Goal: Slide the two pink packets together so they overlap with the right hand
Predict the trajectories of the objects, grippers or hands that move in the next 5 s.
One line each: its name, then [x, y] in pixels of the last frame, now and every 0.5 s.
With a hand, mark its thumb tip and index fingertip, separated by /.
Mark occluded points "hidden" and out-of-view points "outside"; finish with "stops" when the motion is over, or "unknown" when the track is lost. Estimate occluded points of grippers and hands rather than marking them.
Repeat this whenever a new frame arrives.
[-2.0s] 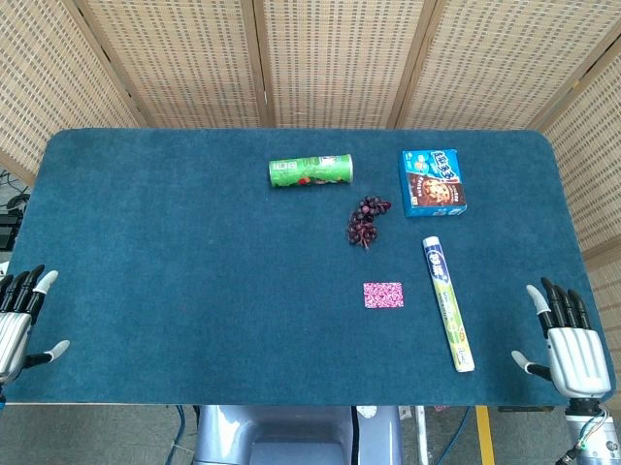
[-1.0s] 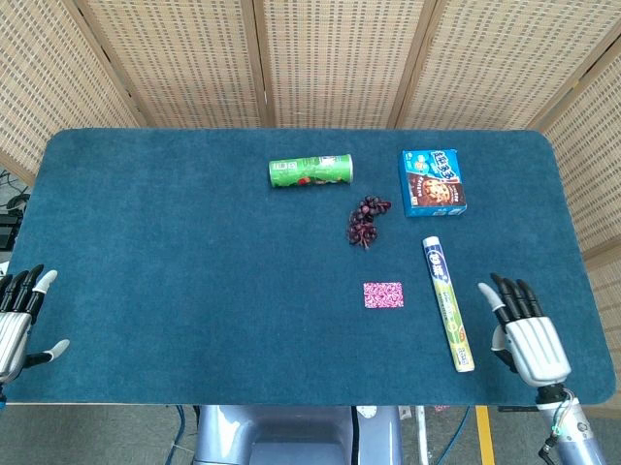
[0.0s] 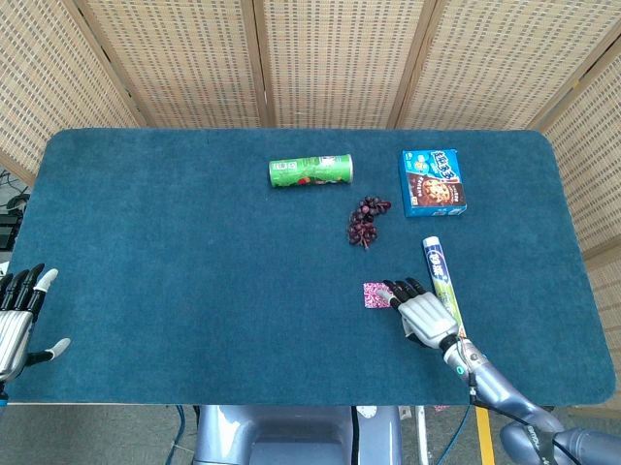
pink patterned packet: [383, 295] [382, 295] [375, 324] [370, 333] stops
pink patterned packet: hidden hidden [383, 296] [383, 296] [383, 296] [375, 299] [359, 301] [345, 303] [337, 305] [332, 306] [331, 306]
right robot hand: [408, 334]/[377, 292] [400, 345]/[372, 305] [400, 372]/[365, 333] [398, 370]/[364, 331] [402, 350]/[372, 310] [392, 348]/[362, 309] [376, 350]/[346, 312] [361, 351]/[331, 313] [351, 349]/[321, 309] [348, 340]/[318, 296] [358, 340]/[337, 303]

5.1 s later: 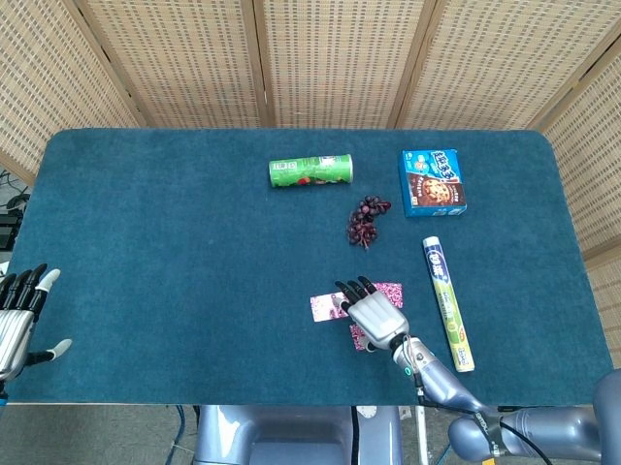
right robot hand: [361, 340]/[343, 305] [373, 346]/[351, 310] [381, 348]/[358, 312] [380, 347]/[359, 312] [379, 346]/[359, 313] stops

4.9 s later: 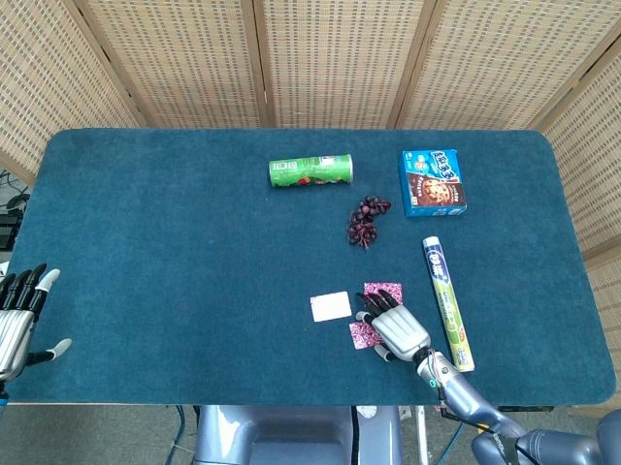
pink patterned packet: [371, 332] [371, 331] [371, 331] [370, 331] [370, 330] [370, 329] [369, 329] [364, 326] [353, 317] [331, 310] [323, 310]
right robot hand: [376, 346]/[358, 316] [375, 345]/[358, 316] [375, 345]/[358, 316] [375, 344]/[358, 316] [374, 343]/[357, 316] [373, 342]/[357, 316] [372, 341]/[356, 315] [368, 338]/[352, 312] [358, 330]/[343, 304] [336, 322]/[320, 296] [328, 322]/[310, 296]

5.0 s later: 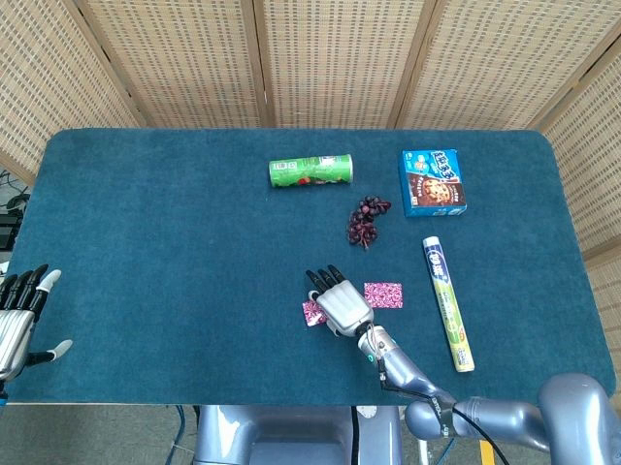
pink patterned packet: [323, 310] [331, 306] [333, 306] [338, 308] [341, 309] stops
right robot hand: [328, 322]/[310, 296] [335, 319]/[318, 294] [340, 319]/[322, 294] [344, 320]/[326, 294] [346, 321]/[328, 294] [351, 318]/[333, 289] [368, 310]/[354, 281] [387, 308]/[378, 278] stops

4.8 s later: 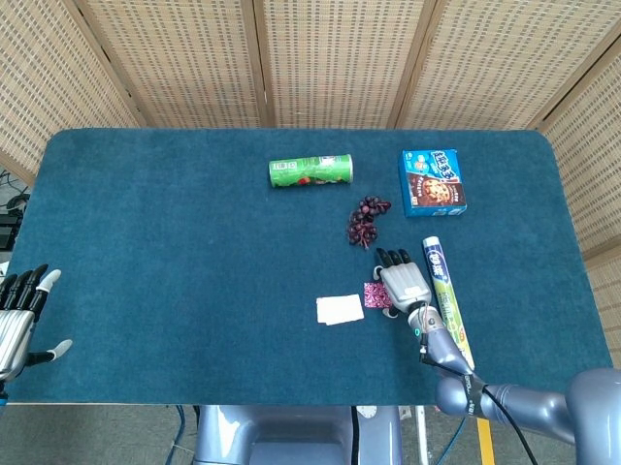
pink patterned packet: [383, 295] [383, 295] [383, 295] [383, 295] [382, 296] [382, 296] [381, 297] [379, 297] [374, 294] [359, 293] [350, 298]
right robot hand: [383, 310]/[376, 279] [382, 310]/[376, 280] [382, 310]/[376, 281] [382, 310]/[375, 282] [382, 310]/[375, 282] [382, 310]/[374, 283] [381, 311]/[374, 283] [379, 311]/[372, 284] [374, 306]/[367, 280] [360, 304]/[351, 278] [351, 308]/[341, 284]

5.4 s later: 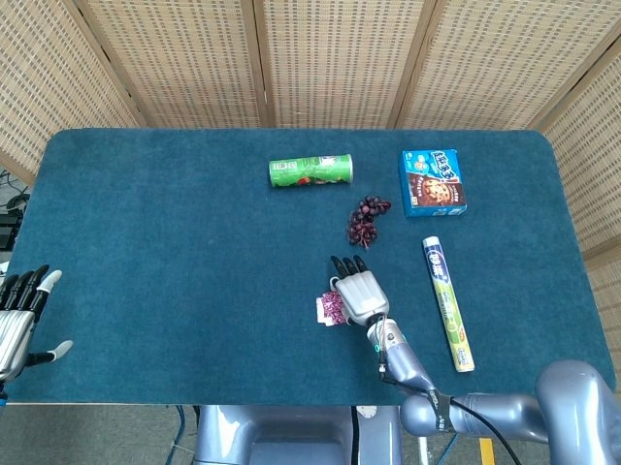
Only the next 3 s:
right robot hand: [343, 311]/[333, 289] [346, 318]/[336, 294] [346, 320]/[338, 294] [347, 321]/[338, 294] [346, 321]/[336, 292] [346, 322]/[334, 290] [391, 322]/[370, 267]

